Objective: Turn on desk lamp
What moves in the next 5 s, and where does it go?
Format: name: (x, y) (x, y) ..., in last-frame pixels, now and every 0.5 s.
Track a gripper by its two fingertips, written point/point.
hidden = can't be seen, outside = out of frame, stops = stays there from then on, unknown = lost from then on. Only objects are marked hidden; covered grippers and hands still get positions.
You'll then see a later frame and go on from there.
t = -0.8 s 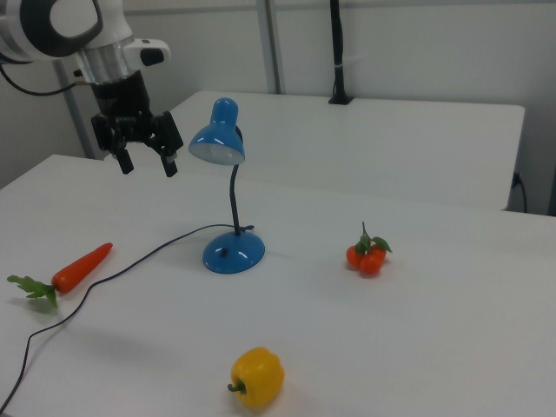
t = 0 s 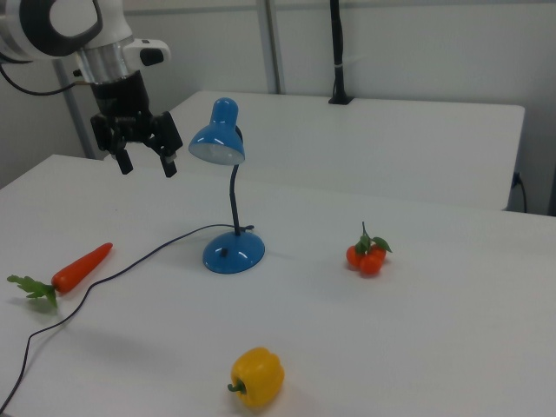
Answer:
gripper: (181, 174)/(142, 172) (181, 175)/(142, 173) (181, 176)/(143, 174) (173, 182)/(156, 181) (166, 186)/(166, 185) (178, 208)/(178, 208) (197, 239)/(197, 239) (217, 257)/(216, 257) (231, 255)/(230, 255) (235, 247)/(235, 247) (236, 247)/(236, 247)

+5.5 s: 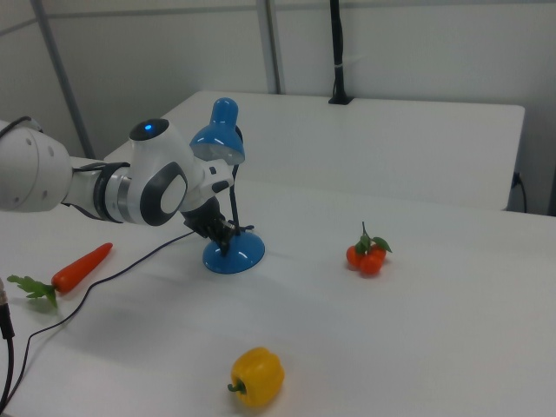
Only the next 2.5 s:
gripper: (237, 247)/(237, 247) (238, 247)/(237, 247) (238, 247)/(238, 247) (239, 242)/(239, 241) (226, 245)/(225, 245) (202, 237)/(201, 237)

